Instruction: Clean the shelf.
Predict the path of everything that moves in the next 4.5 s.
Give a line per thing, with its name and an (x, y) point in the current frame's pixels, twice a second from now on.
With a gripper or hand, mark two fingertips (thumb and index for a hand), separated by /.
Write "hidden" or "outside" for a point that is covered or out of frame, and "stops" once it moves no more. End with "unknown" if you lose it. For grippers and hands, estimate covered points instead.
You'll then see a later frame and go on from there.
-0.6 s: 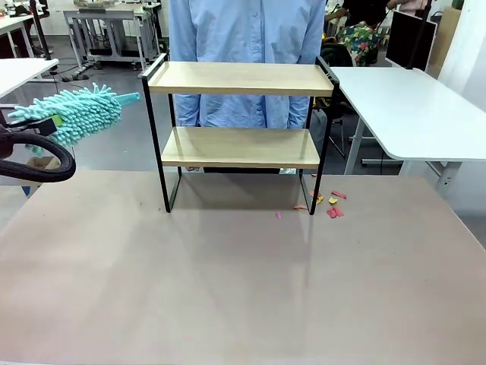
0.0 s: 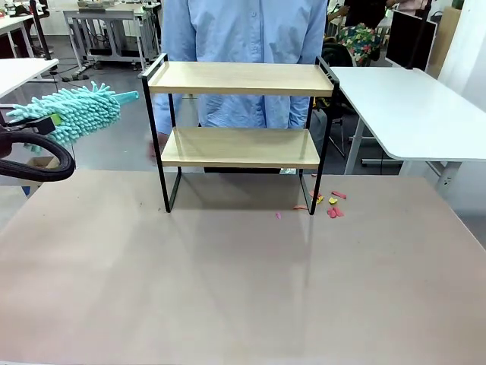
turquoise microfiber duster: (71, 115) (71, 115) (71, 116) (77, 119) (77, 118) (77, 117) (65, 117) (47, 118) hidden hidden
human hand: (157, 156)/(152, 164) (134, 124)/(137, 132) (112, 91)/(122, 100) (115, 93)/(125, 99) (118, 93)/(127, 99) (121, 93)/(129, 99) (110, 96)/(118, 103) (132, 107)/(134, 112) (192, 116)/(188, 118) outside
robot's left gripper: (60, 117)/(55, 117) (60, 117)/(55, 117) (65, 118)/(50, 118) (47, 88)/(22, 95) outside outside stops

